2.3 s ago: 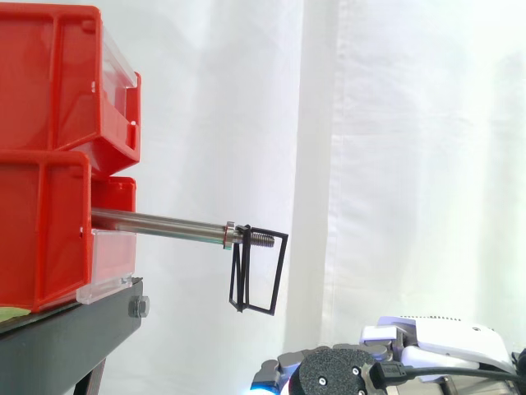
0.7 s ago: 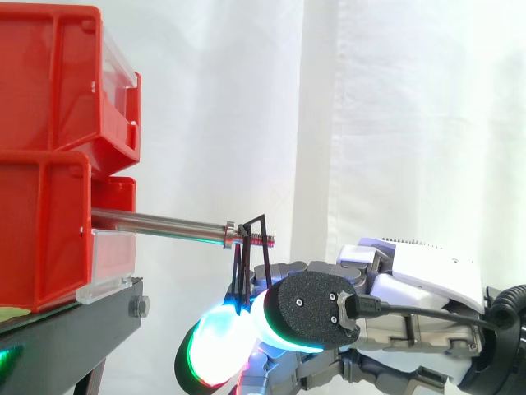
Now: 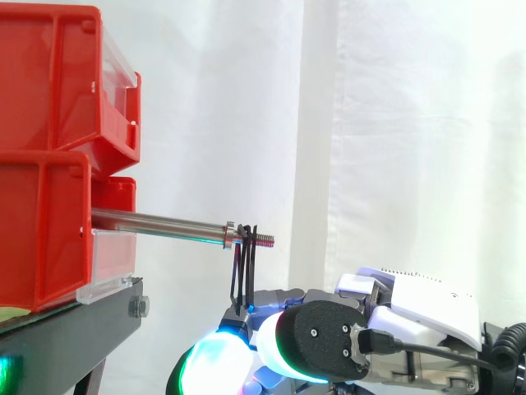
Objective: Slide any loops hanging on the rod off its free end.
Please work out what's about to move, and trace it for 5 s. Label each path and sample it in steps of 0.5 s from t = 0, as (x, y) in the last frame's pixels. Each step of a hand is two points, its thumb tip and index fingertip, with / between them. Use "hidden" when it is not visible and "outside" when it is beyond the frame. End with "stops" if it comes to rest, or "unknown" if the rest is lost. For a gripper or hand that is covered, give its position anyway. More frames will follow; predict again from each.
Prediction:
black rectangular loop: (252, 267) (248, 249) (245, 246) (243, 257) (241, 257) (239, 259) (238, 262) (236, 251) (232, 248) (236, 262) (251, 278)
black rectangular loop: (238, 269) (239, 270) (239, 270) (240, 270) (241, 270) (239, 269) (240, 270) (244, 267) (243, 266) (247, 284) (264, 294)
black rectangular loop: (246, 267) (246, 268) (246, 268) (248, 267) (250, 266) (247, 266) (246, 267) (250, 268) (252, 270) (256, 276) (267, 289)
steel rod with threaded end: (181, 230) (181, 230) (181, 230) (181, 230) (181, 230) (181, 230) (181, 230) (181, 230) (181, 230) (181, 232) (187, 242)
robot hand with glowing fingertips: (261, 340)/(210, 385) (260, 292)/(202, 345) (254, 260)/(197, 316) (242, 272)/(199, 323) (235, 294)/(204, 341) (238, 281)/(206, 338) (247, 270)/(209, 332) (254, 254)/(218, 304) (247, 266)/(220, 301) (248, 292)/(223, 326) (271, 300)/(249, 338)

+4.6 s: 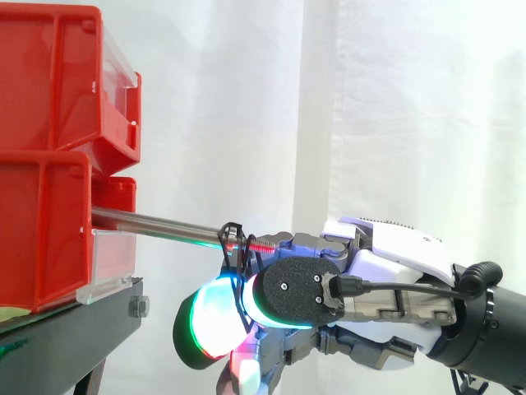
black rectangular loop: (237, 265) (255, 281) (294, 271) (335, 275) (364, 278) (363, 272) (368, 268) (376, 261) (376, 259) (381, 255) (385, 257)
black rectangular loop: (248, 289) (268, 295) (315, 285) (359, 285) (381, 281) (385, 280) (387, 281) (390, 282) (401, 287) (408, 286) (422, 279)
black rectangular loop: (256, 277) (270, 292) (321, 280) (366, 276) (389, 271) (392, 271) (398, 274) (406, 281) (408, 283) (414, 281) (423, 275)
steel rod with threaded end: (182, 232) (188, 244) stops
robot hand with glowing fingertips: (248, 297)/(224, 332) (276, 300)/(255, 339) (321, 279)/(305, 321) (364, 273)/(354, 317) (384, 261)/(387, 310) (387, 263)/(386, 307) (389, 258)/(390, 303) (398, 257)/(395, 298) (398, 252)/(396, 294) (391, 250)/(394, 289) (384, 244)/(394, 288)

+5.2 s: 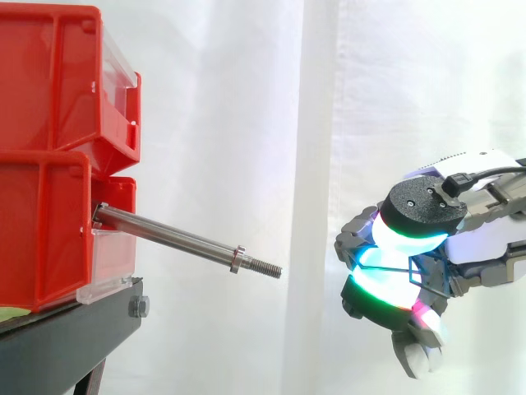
black rectangular loop: (386, 258) (387, 258) (386, 254) (384, 249) (385, 256) (386, 261) (387, 263) (388, 265) (387, 261) (385, 254) (377, 235)
black rectangular loop: (428, 276) (431, 278) (430, 276) (427, 273) (421, 283) (417, 289) (417, 289) (419, 291) (419, 286) (419, 279) (407, 263)
robot hand with glowing fingertips: (381, 242)/(394, 288) (381, 243)/(394, 289) (377, 238)/(394, 288) (371, 231)/(394, 287) (378, 241)/(393, 291) (381, 244)/(392, 292) (378, 235)/(391, 291) (377, 240)/(392, 291) (375, 237)/(390, 285) (375, 230)/(389, 279) (372, 210)/(377, 261)

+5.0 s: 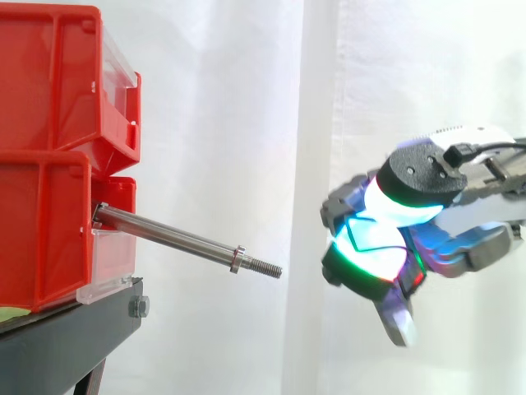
black rectangular loop: (377, 235) (379, 245) (376, 262) (367, 290) (358, 317) (367, 338) (380, 357) (393, 376) (396, 381) stops
black rectangular loop: (407, 263) (405, 275) (401, 295) (394, 323) (386, 352) hidden hidden hidden hidden hidden hidden
robot hand with glowing fingertips: (372, 210)/(377, 261) (379, 219)/(371, 269) (380, 236)/(365, 286) (370, 266)/(361, 316) (360, 297)/(356, 347) (368, 318)/(364, 364) (382, 336)/(376, 378) (396, 354)/(387, 392) (398, 359)/(390, 393) stops

